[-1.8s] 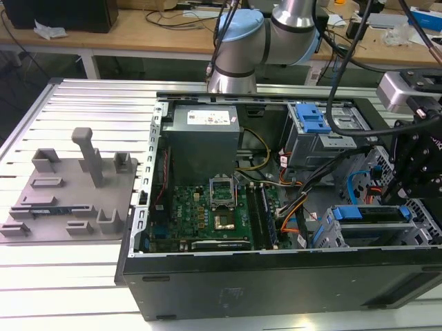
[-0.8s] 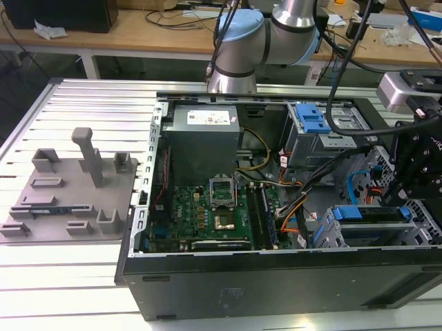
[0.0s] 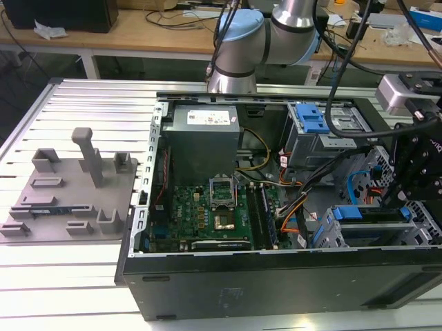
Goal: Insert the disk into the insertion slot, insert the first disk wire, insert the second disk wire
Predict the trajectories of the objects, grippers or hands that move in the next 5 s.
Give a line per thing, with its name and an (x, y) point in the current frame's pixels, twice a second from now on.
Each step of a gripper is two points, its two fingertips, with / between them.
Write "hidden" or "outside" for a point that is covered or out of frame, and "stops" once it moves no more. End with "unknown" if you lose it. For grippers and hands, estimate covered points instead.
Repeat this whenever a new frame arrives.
gripper: (393, 201)/(395, 205) (393, 202)/(394, 205) (393, 202)/(394, 206) (393, 203)/(394, 206) (392, 204)/(394, 208) (391, 205)/(393, 209) (390, 206)/(392, 210) (389, 207)/(391, 212) (398, 195)/(402, 202) (400, 191)/(404, 199) (400, 191)/(405, 199)

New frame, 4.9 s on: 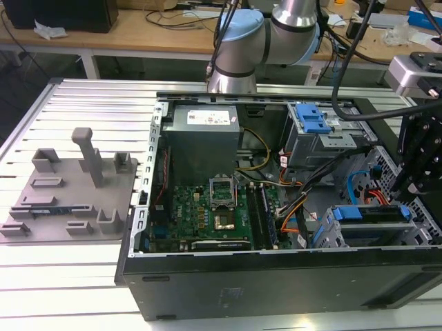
gripper: (400, 191)/(405, 199) (400, 191)/(405, 199) (400, 191)/(405, 199) (404, 180)/(409, 188) (408, 172)/(413, 179) (405, 169)/(410, 175) (399, 164)/(404, 169) (387, 164)/(392, 170) (378, 163)/(383, 168) stops

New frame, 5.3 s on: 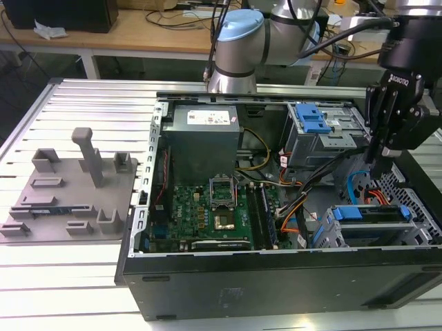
gripper: (374, 164)/(381, 171) (372, 166)/(380, 173) (374, 167)/(381, 174) (373, 167)/(381, 175) (373, 168)/(381, 176) (374, 170)/(379, 174) (375, 171)/(378, 175) (376, 172)/(378, 174) stops

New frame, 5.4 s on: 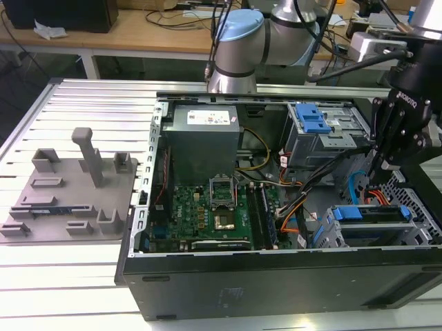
gripper: (377, 177)/(379, 180) (378, 182)/(379, 185) (379, 189)/(381, 193) (379, 189)/(381, 192) (379, 190)/(381, 194) (381, 197)/(383, 201) (377, 198)/(379, 201) stops

